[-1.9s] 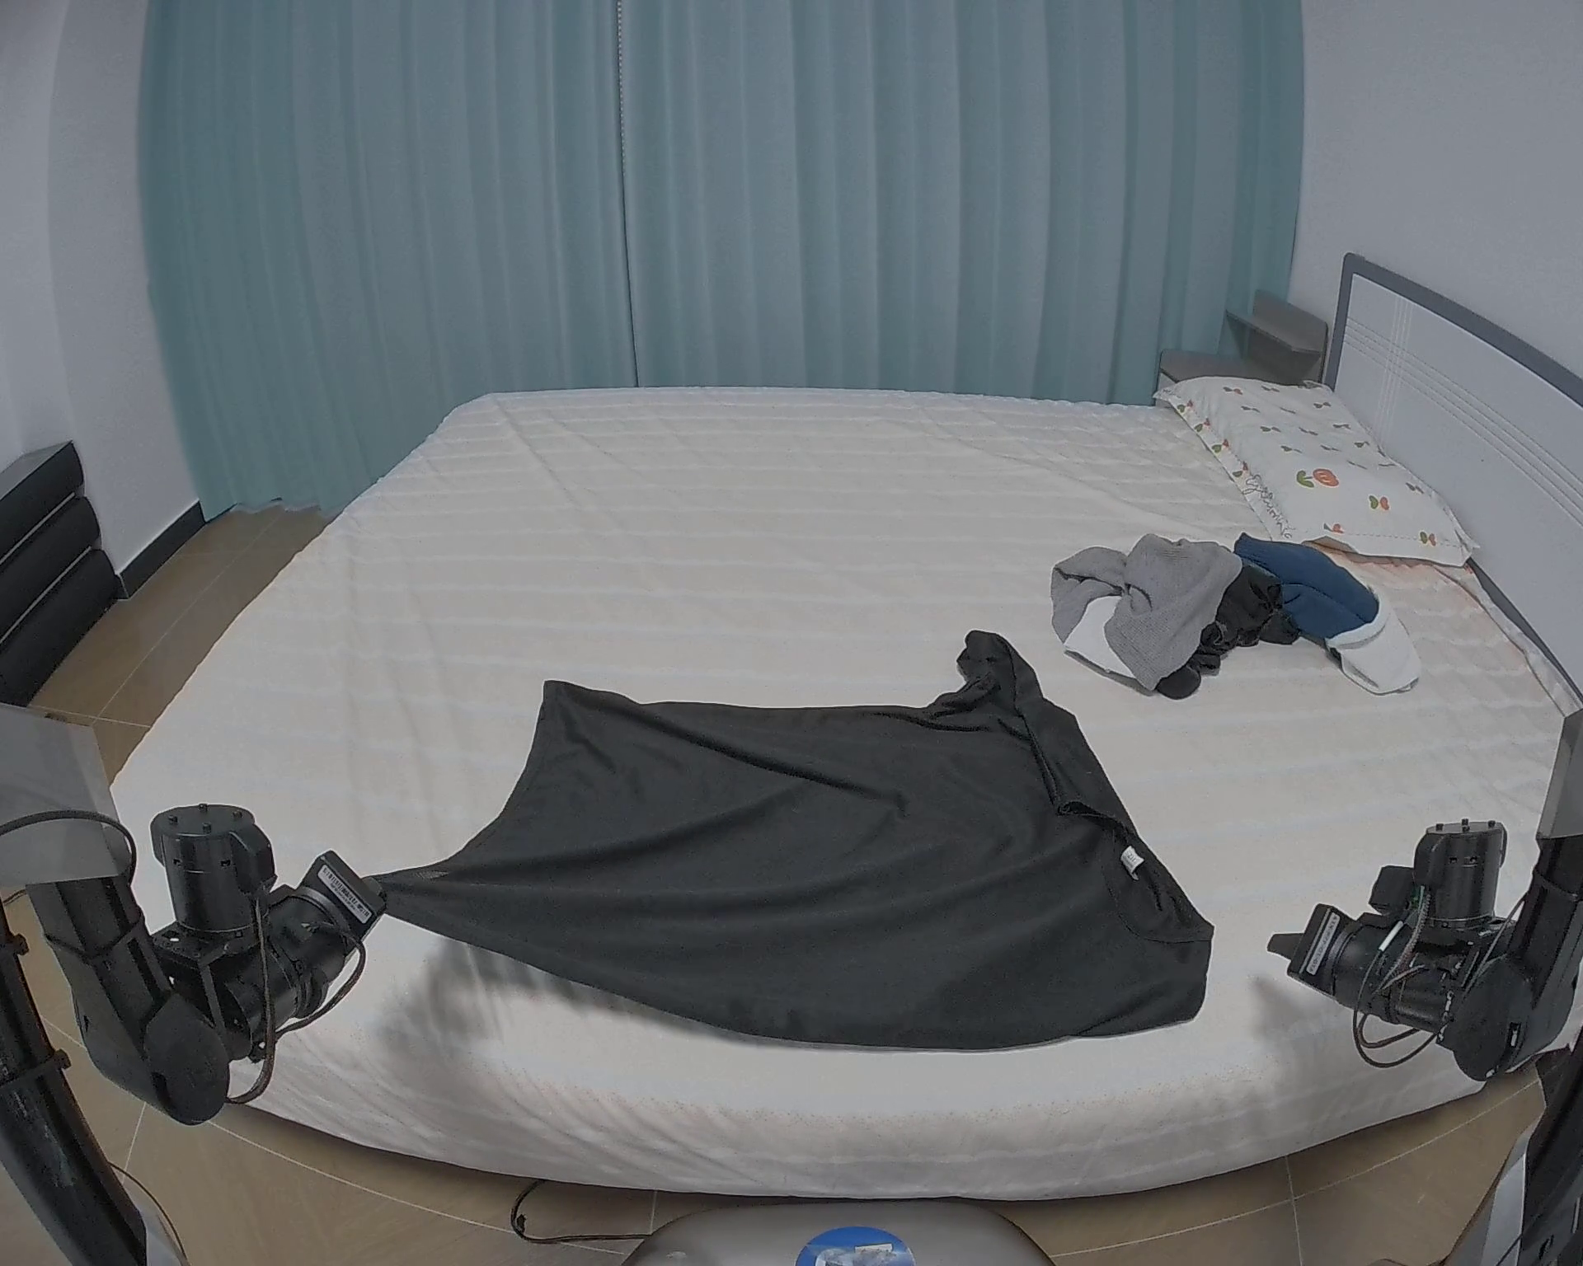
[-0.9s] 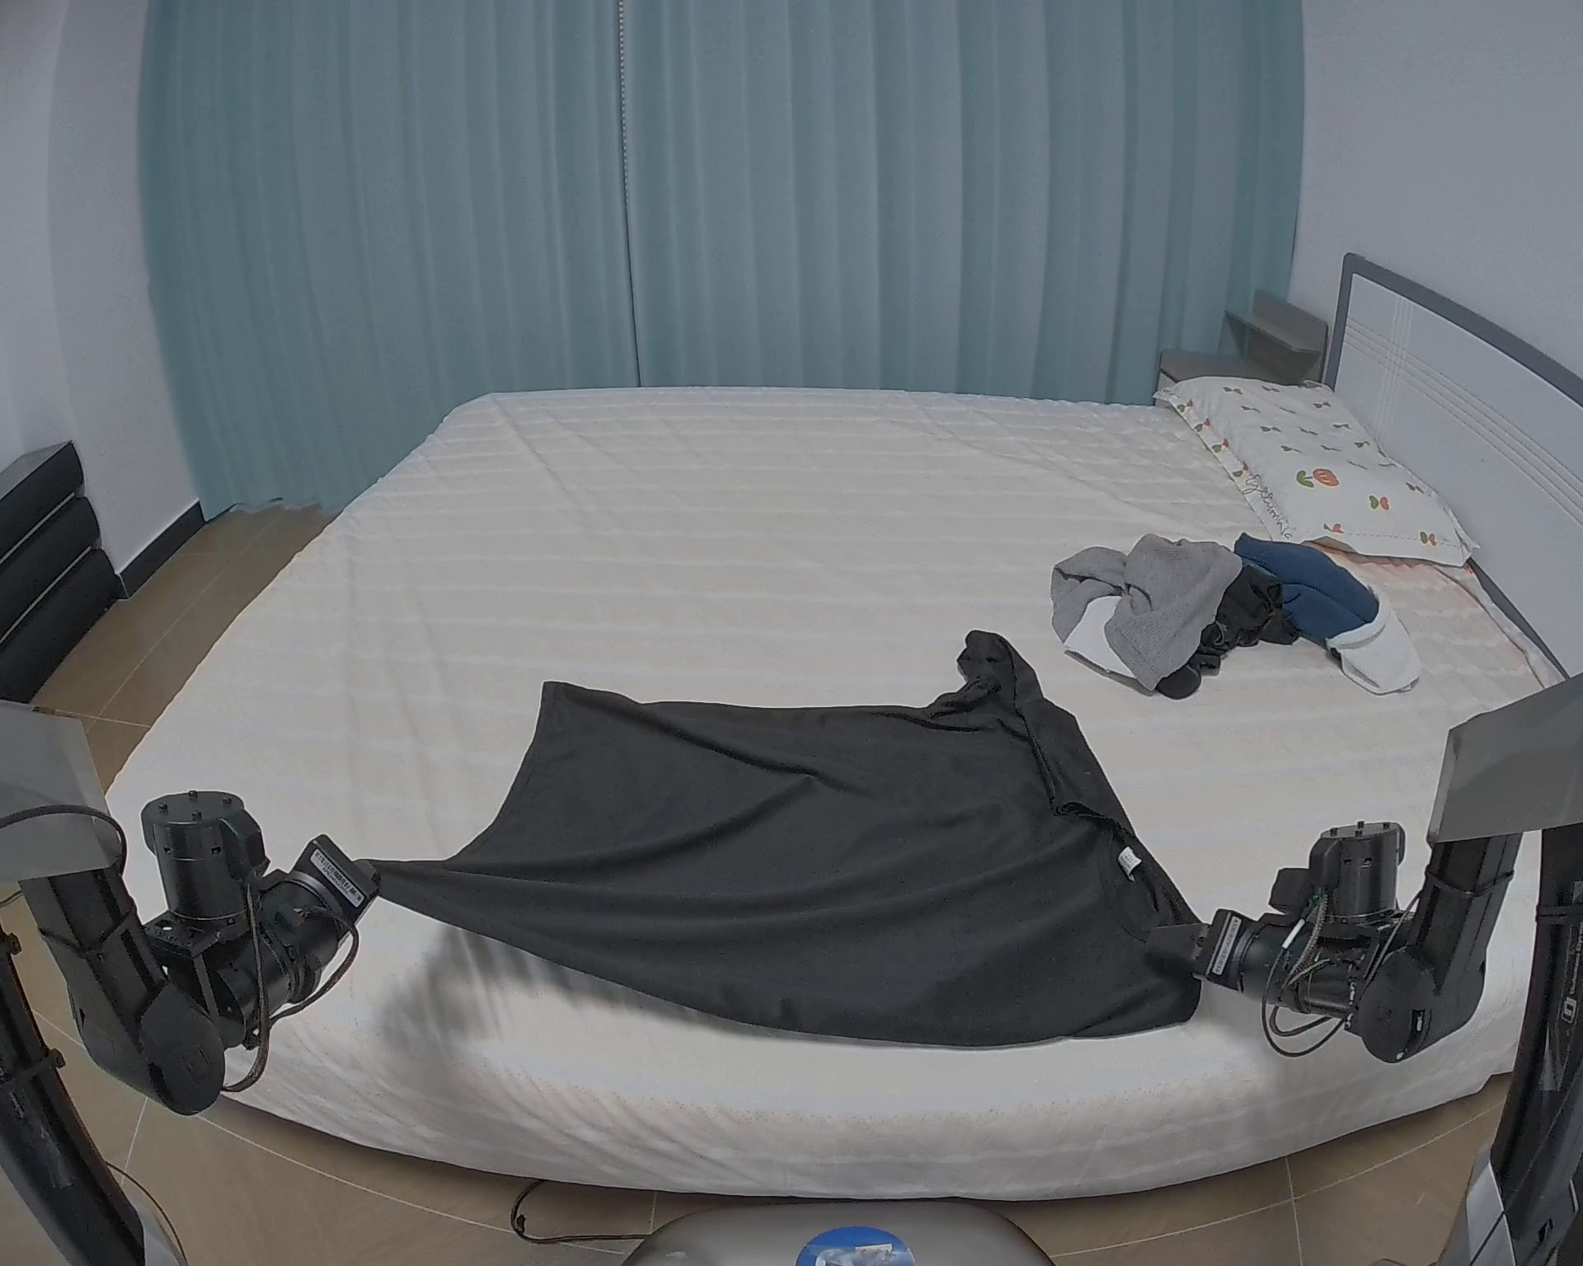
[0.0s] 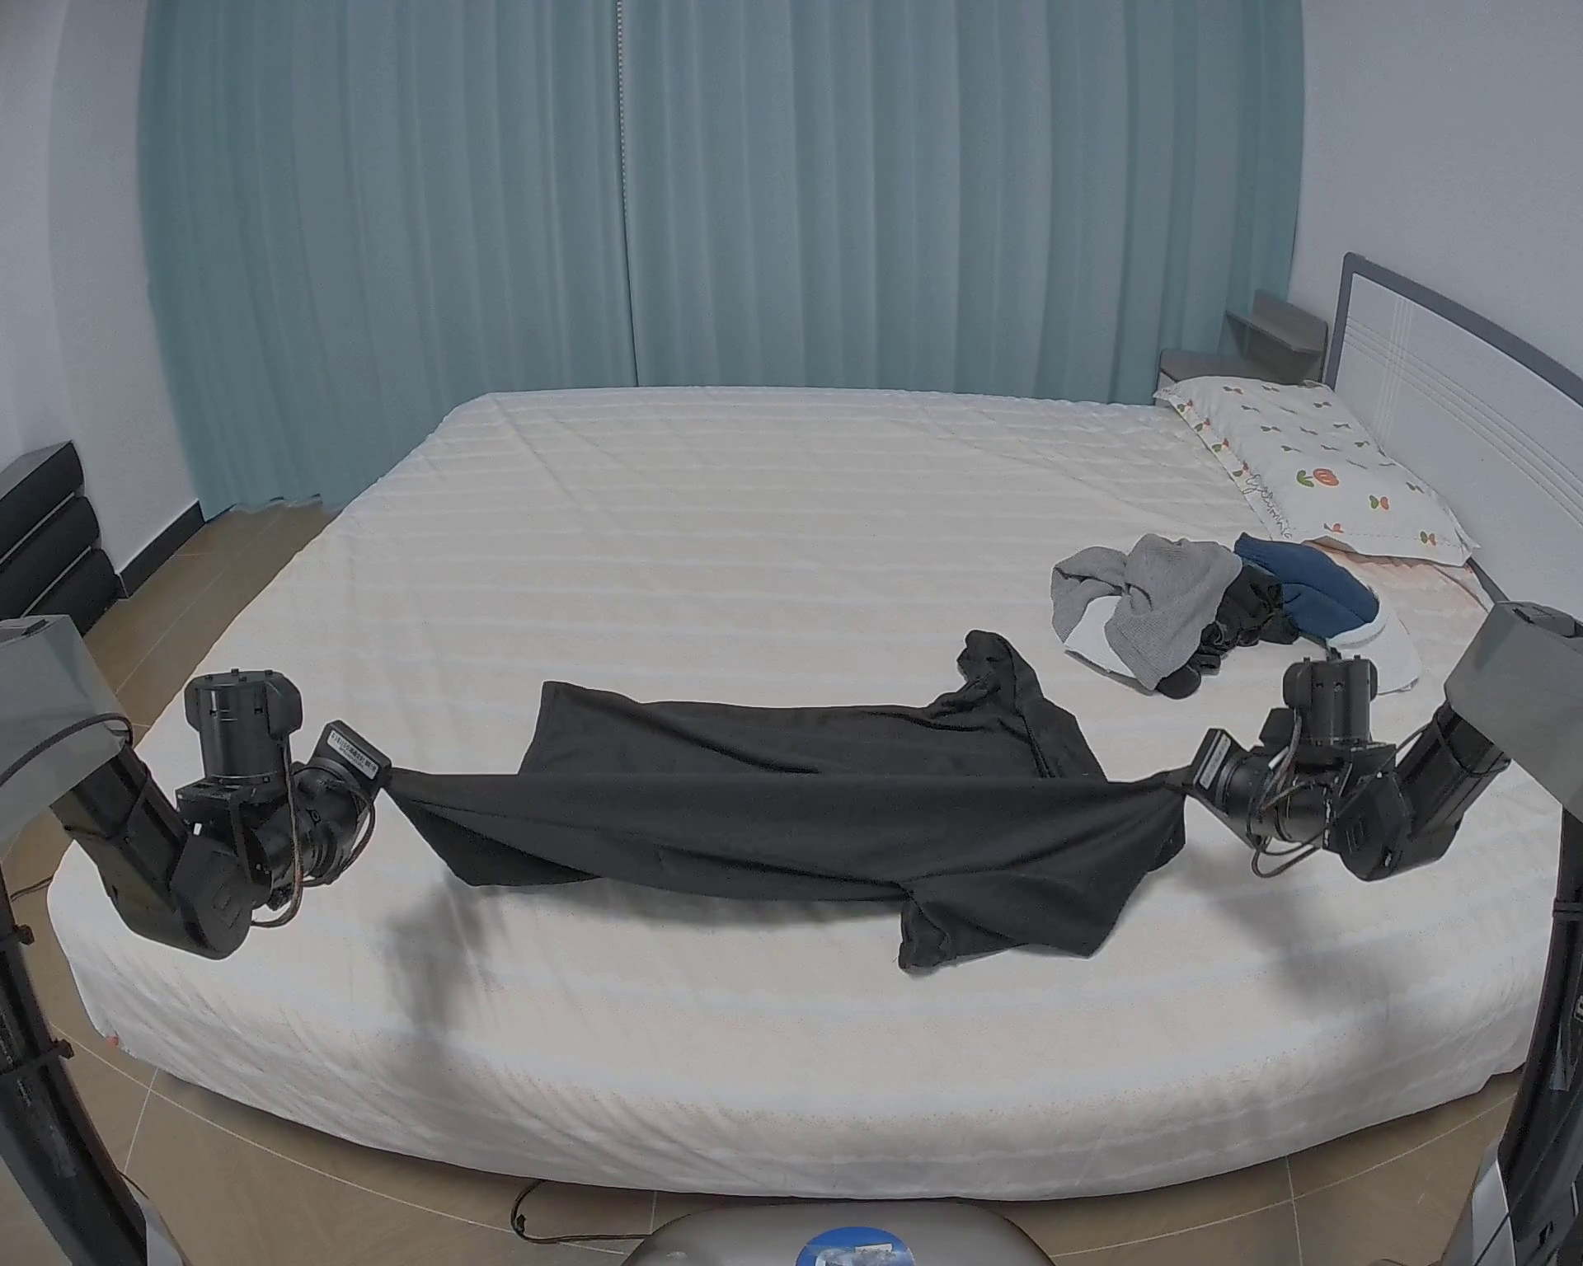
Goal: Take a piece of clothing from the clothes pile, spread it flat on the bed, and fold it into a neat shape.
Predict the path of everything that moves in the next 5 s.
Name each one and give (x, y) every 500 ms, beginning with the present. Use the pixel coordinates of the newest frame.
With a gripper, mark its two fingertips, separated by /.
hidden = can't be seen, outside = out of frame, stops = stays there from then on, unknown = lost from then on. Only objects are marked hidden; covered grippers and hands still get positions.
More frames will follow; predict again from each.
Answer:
black T-shirt: (831, 806) (831, 794) (831, 796) (831, 796) (833, 798) (836, 801) (844, 835) (845, 863) (844, 888) (843, 912) (843, 912)
robot's left gripper: (378, 778)/(381, 773) (405, 806)/(407, 801) (413, 830)/(415, 825) (413, 839)/(415, 834) (412, 840)/(414, 835) (412, 839)/(415, 834) (402, 866)/(405, 861) (397, 967)/(403, 965) (393, 1049)/(399, 1047) stops
robot's right gripper: (1176, 763)/(1179, 766) (1136, 701)/(1140, 705) (1097, 702)/(1159, 759) (1024, 794)/(1100, 847) (984, 840)/(1057, 885) (1057, 883)/(1062, 886) (1164, 960)/(1168, 963) (1240, 1028)/(1245, 1030) (1256, 1082)/(1260, 1083) (1192, 1052)/(1280, 1071) (1147, 965)/(1230, 993)

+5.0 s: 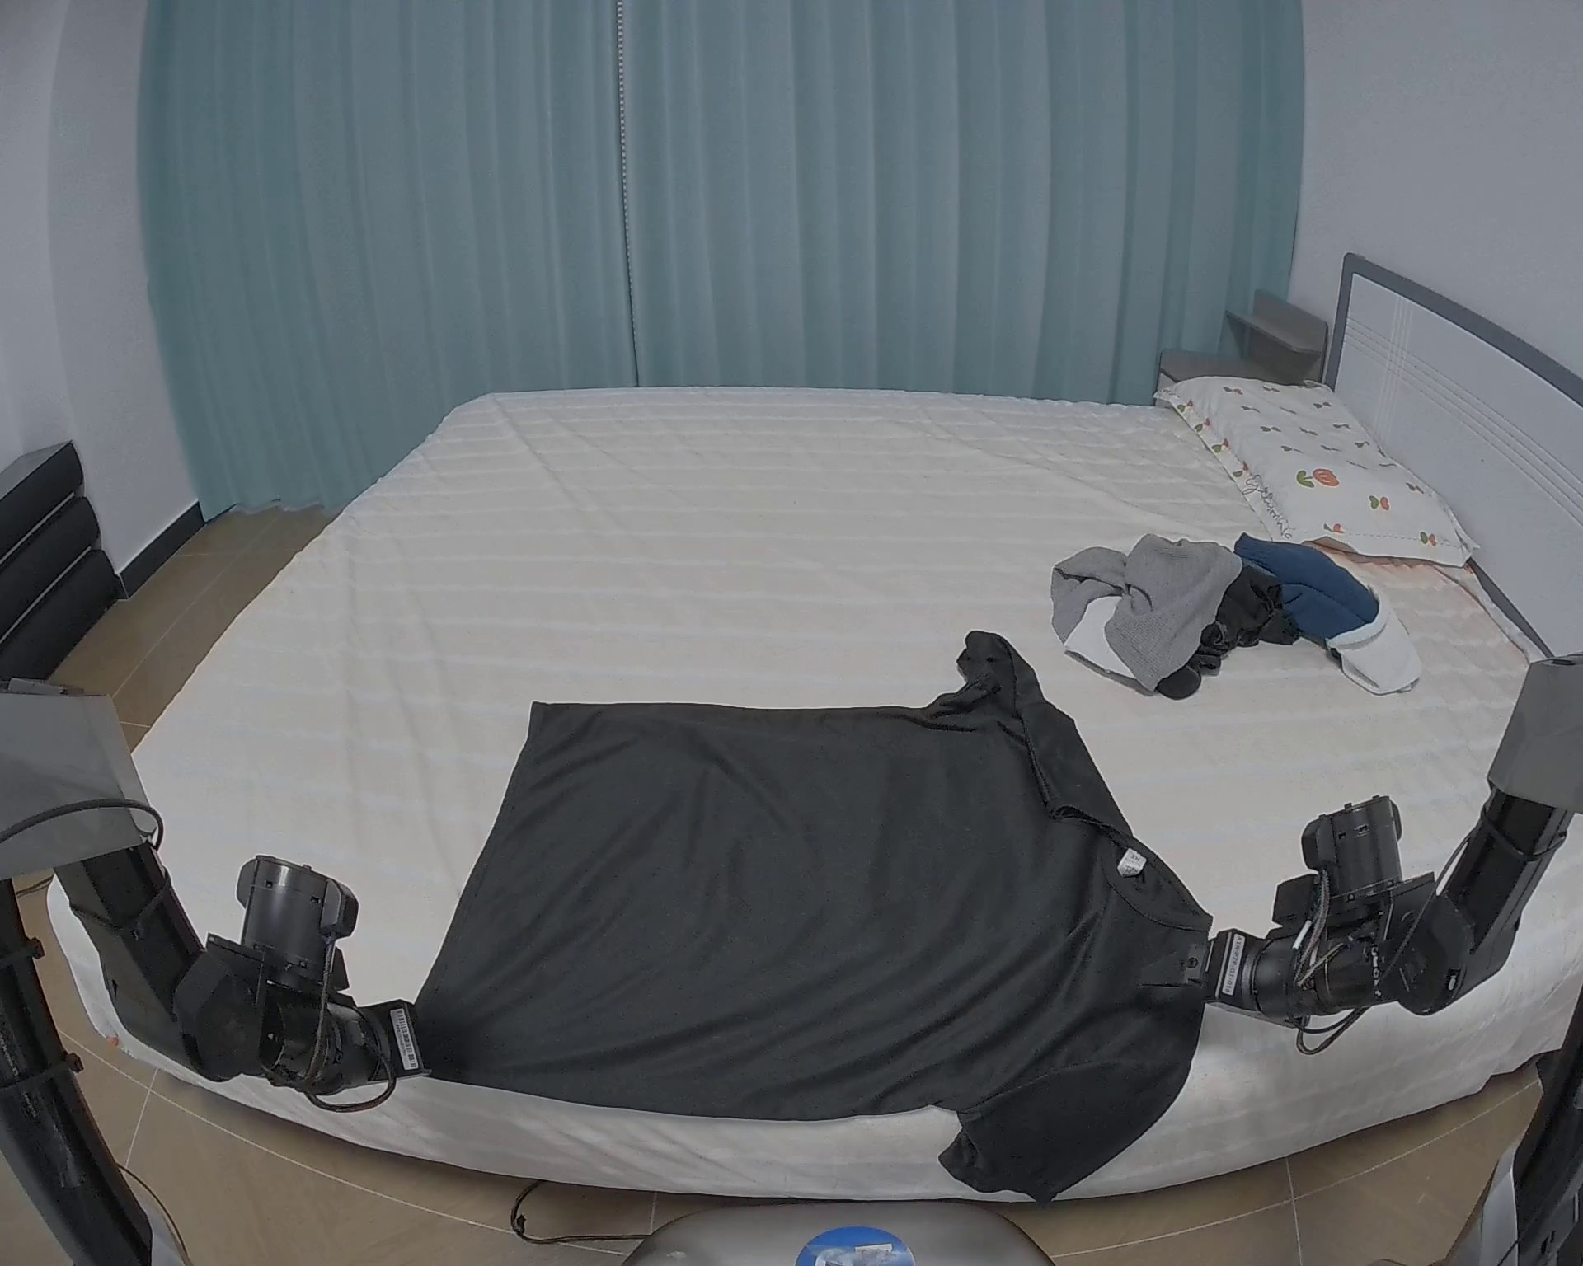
black T-shirt: (843, 912) (841, 915) (839, 925) (839, 926) (837, 928) (854, 930) (888, 946) (898, 974) (899, 987) (900, 999) (900, 1004)
robot's left gripper: (400, 1057)/(407, 1057) (399, 1075)/(405, 1074) (408, 1115)/(414, 1114) (384, 1107)/(450, 1102) (357, 1049)/(463, 1027) (377, 1011)/(474, 966) (402, 1012)/(497, 957) (431, 991)/(521, 925) (466, 885)/(548, 808) (528, 789)/(603, 720) (538, 801)/(605, 739)
robot's right gripper: (1147, 965)/(1230, 993) (1199, 990)/(1203, 992) (1229, 976)/(1233, 978) (1194, 953)/(1268, 988) (1183, 886)/(1236, 963) (1169, 880)/(1222, 958) (1168, 878)/(1222, 956) (1163, 884)/(1217, 962) (1148, 887)/(1201, 963) (1149, 866)/(1192, 946) (1139, 896)/(1181, 971)

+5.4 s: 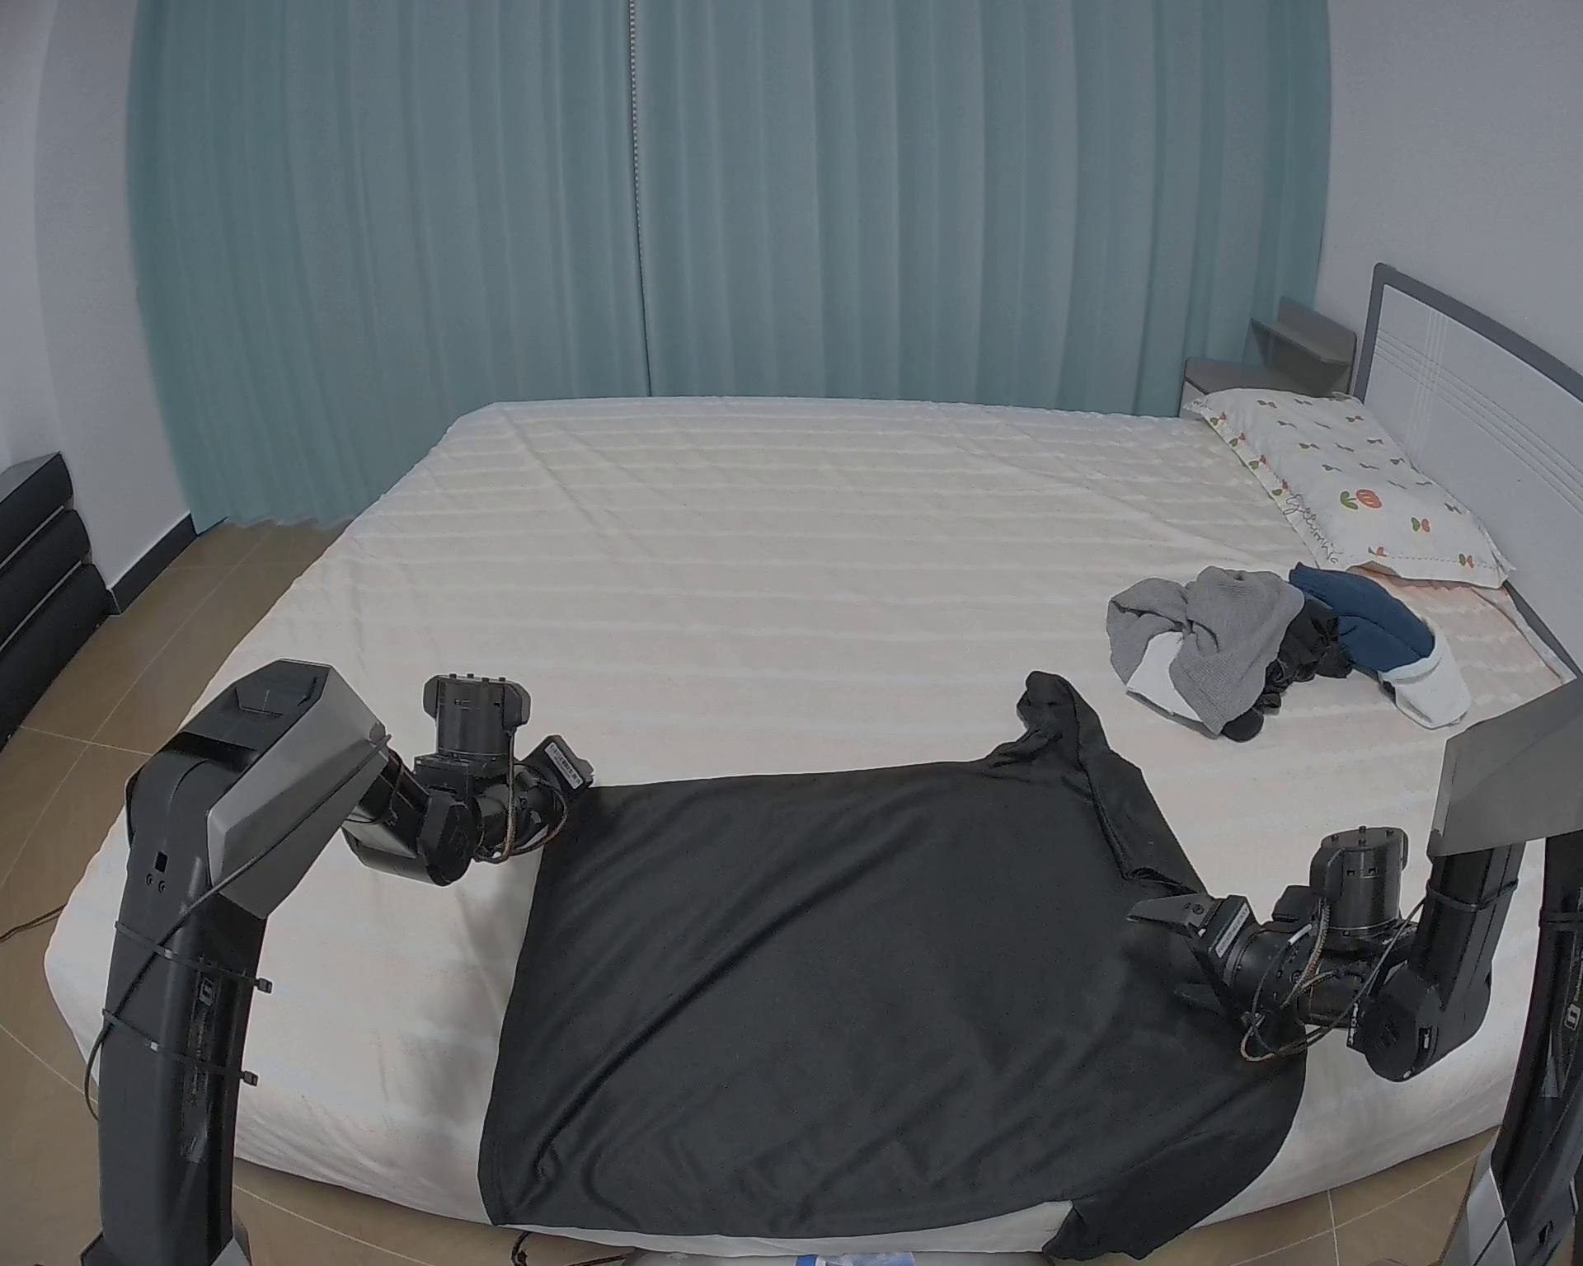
robot's left gripper: (561, 797)/(586, 775) (555, 750)/(558, 747) (530, 742)/(534, 738) (522, 752)/(539, 738) (491, 774)/(549, 708) (466, 771)/(517, 698) stops
robot's right gripper: (1138, 902)/(1181, 977) (1139, 899)/(1181, 975) (1138, 899)/(1181, 975) (1138, 897)/(1180, 973) (1125, 853)/(1178, 929) (1049, 762)/(1122, 834) (1007, 773)/(1092, 821) (1103, 737)/(1181, 782) (1155, 726)/(1224, 773) (1164, 768)/(1229, 813) (1203, 782)/(1207, 785)

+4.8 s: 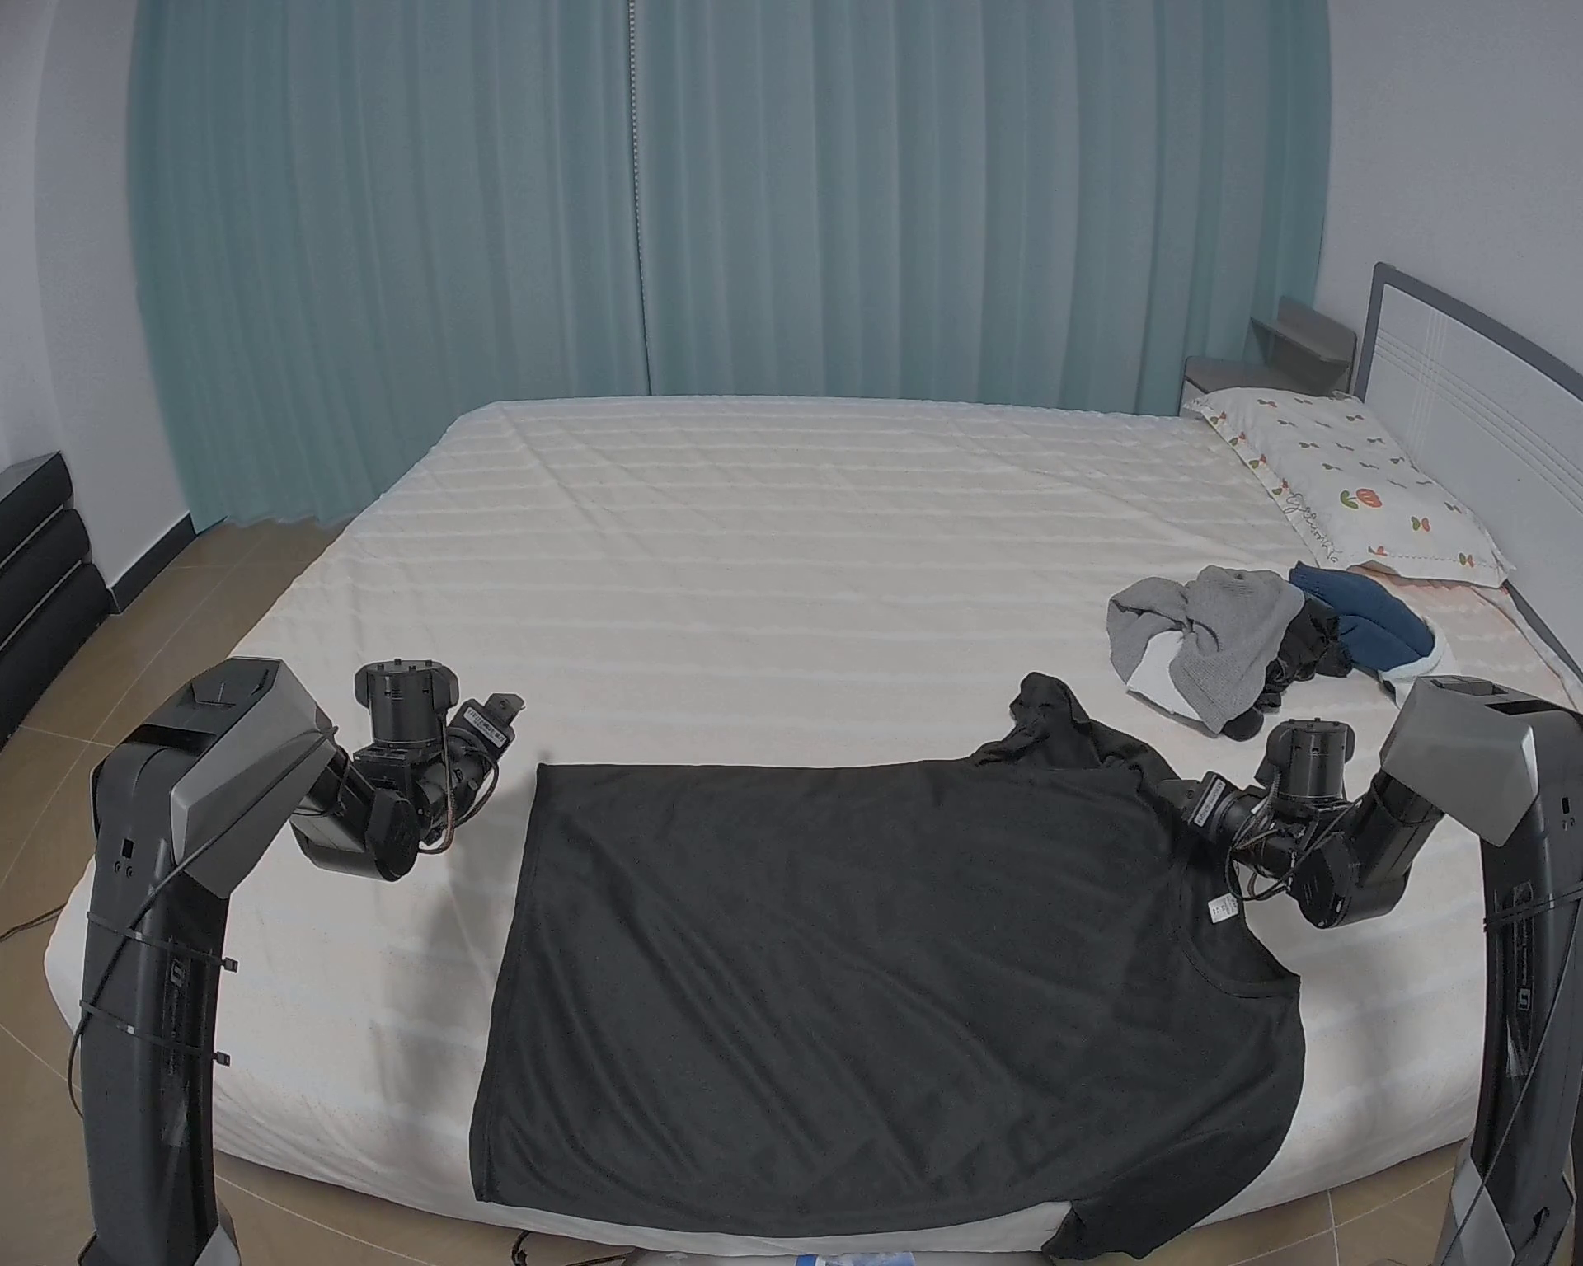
robot's left gripper: (465, 779)/(517, 706) (468, 779)/(522, 709) (490, 782)/(548, 717) (519, 792)/(580, 730) (555, 786)/(582, 764) (546, 741)/(550, 738) (532, 721)/(536, 718) (537, 741)/(541, 737) (514, 786)/(578, 732) (488, 781)/(550, 718) (467, 826)/(536, 756)
robot's right gripper: (1171, 779)/(1218, 811) (1217, 768)/(1220, 771) (1222, 767)/(1226, 769) (1220, 773)/(1224, 776) (1219, 775)/(1222, 777) (1221, 760)/(1224, 763) (1229, 730)/(1232, 733) (1221, 734)/(1225, 737) (1189, 732)/(1244, 780) (1223, 760)/(1281, 816) (1248, 821)/(1302, 883)

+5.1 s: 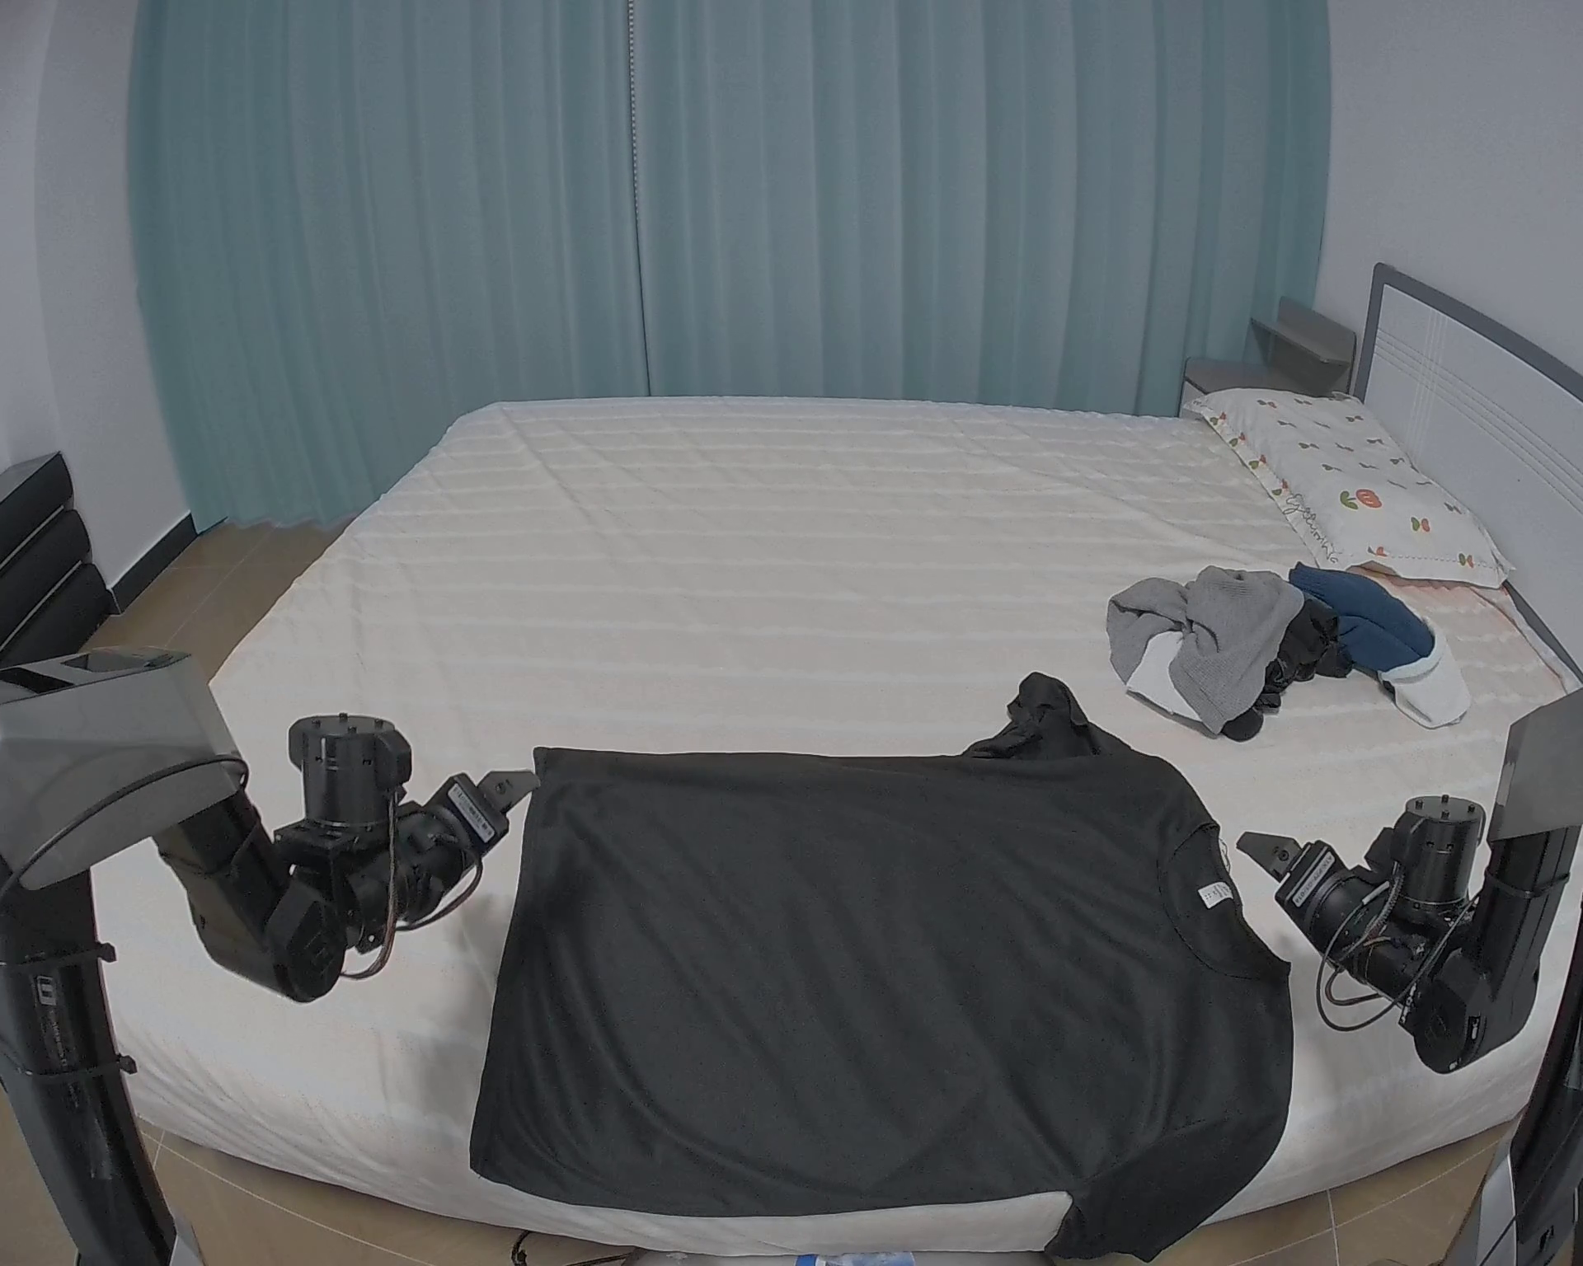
black T-shirt: (888, 977) (888, 968) (887, 924) (878, 893) (841, 897) stops
robot's left gripper: (461, 858)/(531, 788) (461, 960)/(524, 883) (463, 1000)/(527, 926) (485, 1010)/(550, 936) (490, 1003)/(558, 930) (425, 986)/(491, 929) (413, 1063)/(491, 1028) (412, 1074)/(494, 1042) (421, 1088)/(496, 1063) (443, 1063)/(447, 1061) (432, 1028)/(437, 1026)
robot's right gripper: (1249, 833)/(1300, 897) (1236, 909)/(1288, 973) (1234, 912)/(1286, 976) (1216, 922)/(1271, 983) (1203, 936)/(1260, 995) (1168, 957)/(1231, 1010) (1168, 958)/(1229, 1016) stops

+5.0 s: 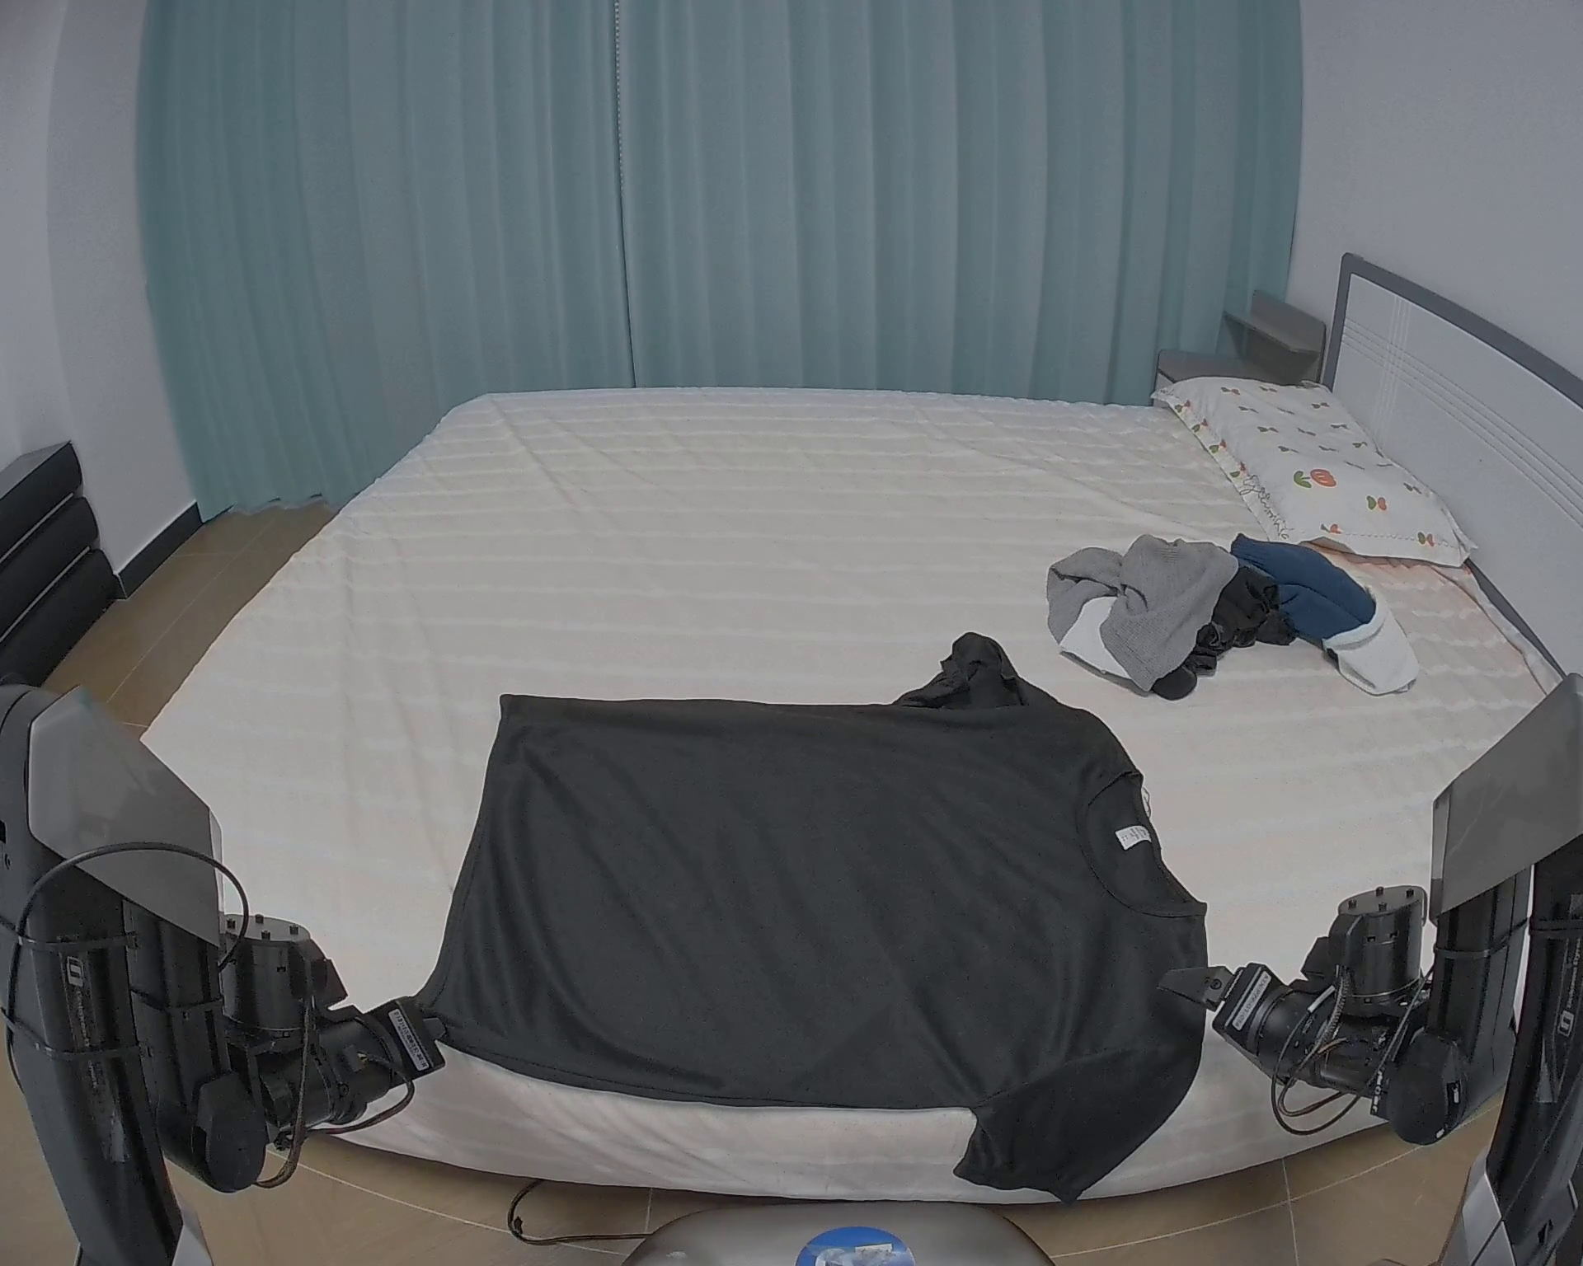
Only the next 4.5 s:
robot's right gripper: (1172, 968)/(1233, 1023) (1166, 941)/(1217, 988) (1186, 919)/(1190, 922) (1176, 866)/(1184, 872) (1166, 903)/(1228, 944) (1128, 1008)/(1199, 1022) (1112, 1025)/(1186, 1030) (1112, 1039)/(1183, 1041) (1176, 1038)/(1180, 1039) (1219, 1040)/(1223, 1041)

